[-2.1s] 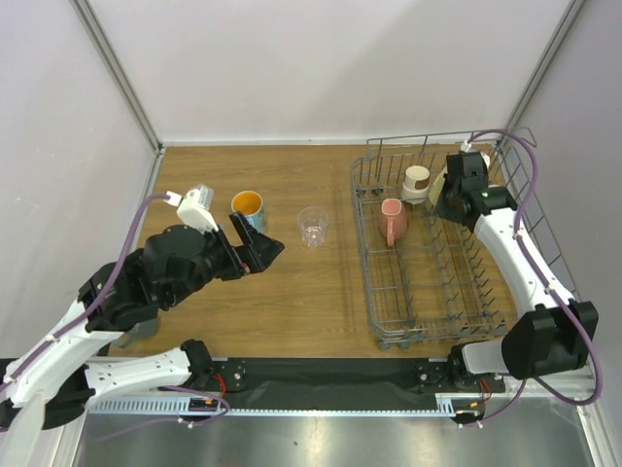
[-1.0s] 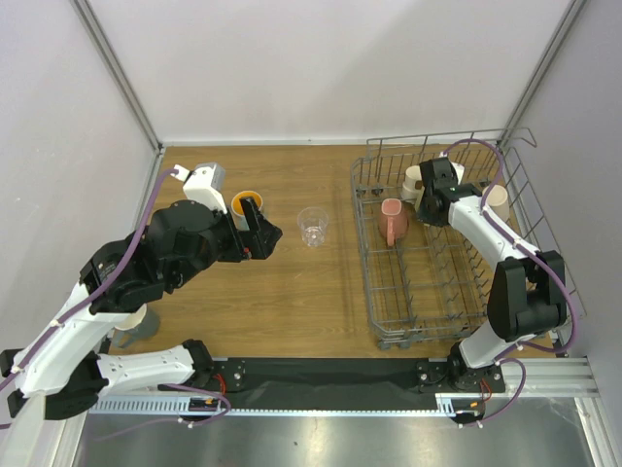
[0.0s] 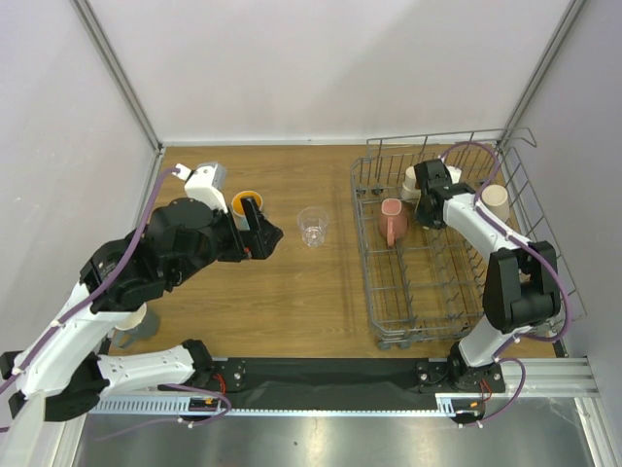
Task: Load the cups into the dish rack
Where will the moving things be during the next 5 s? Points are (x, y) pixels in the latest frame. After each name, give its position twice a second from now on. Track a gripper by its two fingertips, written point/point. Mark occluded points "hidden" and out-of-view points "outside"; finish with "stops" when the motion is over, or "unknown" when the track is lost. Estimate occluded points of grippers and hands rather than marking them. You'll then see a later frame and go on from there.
robot's left gripper: (242, 232)/(280, 231) (250, 232)/(287, 232) (250, 228)/(288, 229) (253, 225)/(291, 227) (256, 227)/(294, 229) (261, 235)/(298, 235) (267, 257)/(301, 252) (273, 264)/(304, 251) (288, 262)/(320, 246) (294, 232)/(321, 218) (286, 231)/(309, 219)
robot's right gripper: (426, 223)/(430, 224) (430, 212)/(435, 213) (429, 220)/(433, 221) (427, 232)/(431, 233) (423, 232)/(432, 234) (411, 228)/(432, 234) (408, 218)/(432, 224) (415, 235)/(441, 241) (419, 257)/(446, 263) (426, 264)/(457, 270) (439, 262)/(474, 270)

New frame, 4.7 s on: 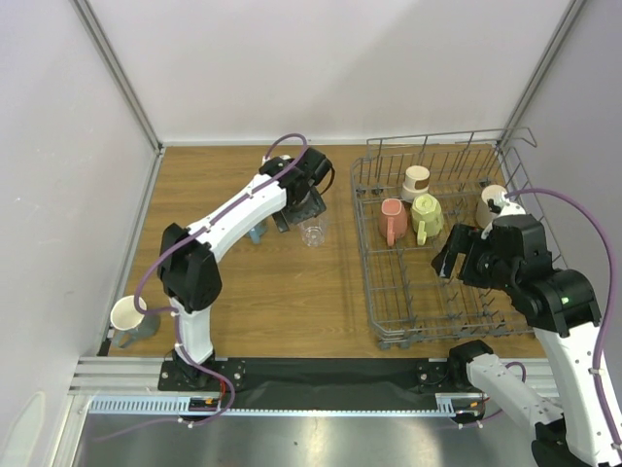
clear glass tumbler: (313, 227) (313, 227) (303, 229) (321, 223) (343, 239) (350, 246) (349, 244) (351, 243) (348, 240) (345, 236) (345, 233)
robot's left gripper: (289, 229)/(313, 216) (288, 232)/(304, 225) (292, 230)/(293, 230) (303, 224)/(304, 224) (336, 239)/(336, 239) (346, 245)/(346, 245) (345, 241)/(345, 241) (343, 241)/(343, 241) (342, 240)/(343, 240) (342, 236)/(342, 236) (333, 229)/(333, 229)
robot's right gripper: (434, 261)/(467, 269) (441, 263)/(475, 271) (441, 266)/(476, 275) (417, 264)/(451, 270) (380, 259)/(393, 261) (376, 255)/(377, 247) (385, 265)/(379, 251) (377, 263)/(372, 248) (372, 256)/(370, 244) (370, 254)/(370, 241) (368, 257)/(372, 248)

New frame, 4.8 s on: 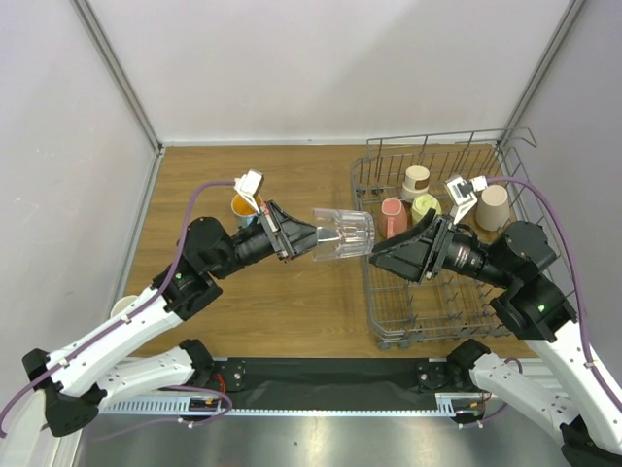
clear glass tumbler: (343, 233) (350, 232) (356, 238) (354, 236) (446, 230) (480, 231) (474, 238) (470, 245) (469, 248) (470, 247) hidden
robot's left gripper: (335, 232)/(335, 232) (343, 232)/(343, 232) (351, 239)/(351, 238) (334, 249)/(341, 241) (263, 254)/(288, 243) (256, 243)/(284, 239) (245, 237)/(273, 234) (250, 233)/(277, 229) (241, 220)/(270, 211) (246, 206)/(270, 201) (251, 190)/(274, 188)
robot's right gripper: (368, 256)/(372, 246) (361, 251)/(366, 244) (359, 241)/(360, 235) (356, 237)/(363, 235) (430, 220)/(457, 234) (475, 225)/(502, 239) (469, 229)/(496, 242) (461, 237)/(486, 249) (453, 240)/(487, 254) (448, 224)/(484, 240) (435, 244)/(471, 257)

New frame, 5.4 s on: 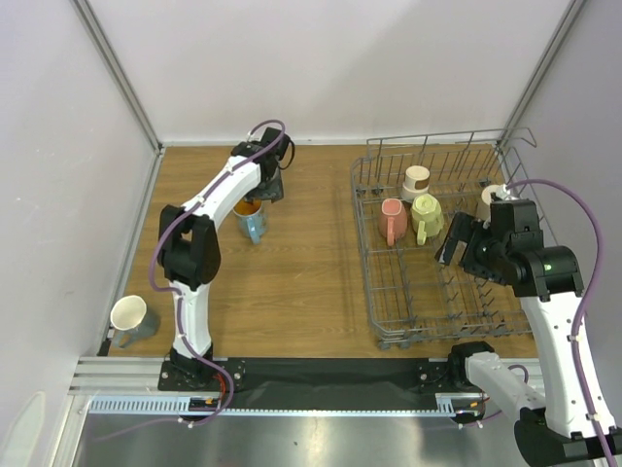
blue butterfly mug: (250, 214) (249, 215) (256, 204) (301, 201) (344, 210) (365, 216) (375, 219) (377, 231) (404, 239) (421, 242) (418, 243)
robot's left gripper: (253, 204)/(271, 202) (257, 213)/(265, 212) (264, 207)/(268, 206) (299, 174)/(301, 171) (356, 205)/(357, 203) (372, 212)/(372, 211) (379, 206)/(378, 205) (374, 230)/(373, 222) (298, 253)/(311, 237) (250, 264)/(280, 244) (233, 275)/(266, 256)
robot's right gripper: (439, 256)/(476, 269) (442, 264)/(480, 279) (436, 262)/(473, 276) (395, 244)/(419, 254) (360, 264)/(368, 261) (363, 255)/(366, 252) (364, 245)/(365, 246) (370, 255)/(371, 256) (392, 261)/(396, 262) (423, 262)/(430, 263) (417, 263)/(424, 263)

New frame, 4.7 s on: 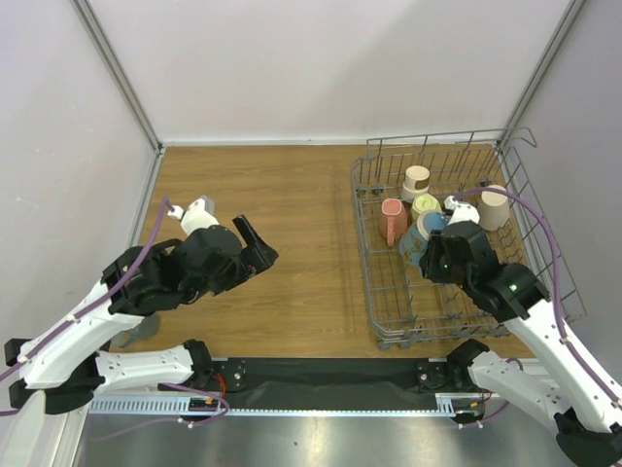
blue butterfly mug: (423, 240) (416, 246) (411, 252) (409, 253) (408, 253) (402, 258) (394, 262) stops
robot's left gripper: (241, 271)/(274, 253) (234, 275)/(268, 256) (238, 269)/(273, 251) (241, 266)/(276, 249) (244, 265)/(278, 248) (239, 268)/(274, 251) (213, 269)/(247, 248) (168, 282)/(197, 254) (139, 297)/(161, 269) (132, 300)/(151, 276) (135, 312)/(149, 294)
robot's right gripper: (422, 261)/(429, 261) (413, 264)/(420, 264) (410, 271)/(417, 271) (407, 273)/(414, 273) (405, 272)/(414, 272) (391, 268)/(417, 268) (395, 252)/(431, 254) (402, 255)/(439, 256) (397, 256)/(433, 256) (396, 255)/(432, 255) (402, 255)/(438, 256)

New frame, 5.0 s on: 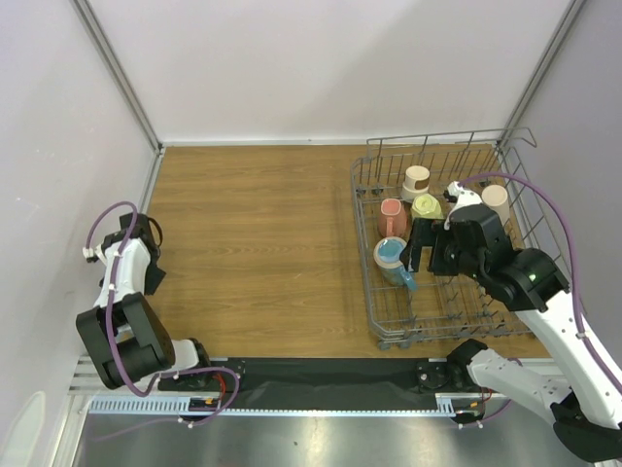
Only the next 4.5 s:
grey mug with white interior: hidden hidden (216, 251) (296, 226) (357, 217) (370, 226) (378, 235) (387, 243) stops
robot's left gripper: (135, 313)/(149, 295) (163, 299)/(164, 297) (225, 235)/(227, 233) (304, 214)/(305, 213) (352, 215)/(353, 214) (365, 207)/(365, 204) (396, 216)/(396, 213) (389, 229)/(389, 226) (377, 233)/(377, 230) (389, 233)/(389, 230)
robot's right gripper: (402, 256)/(439, 257) (410, 259)/(447, 262) (400, 266)/(435, 267) (379, 265)/(406, 263) (371, 263)/(385, 249) (403, 258)/(420, 229) (411, 263)/(431, 231) (408, 266)/(428, 235) (407, 264)/(427, 232) (386, 267)/(399, 236)

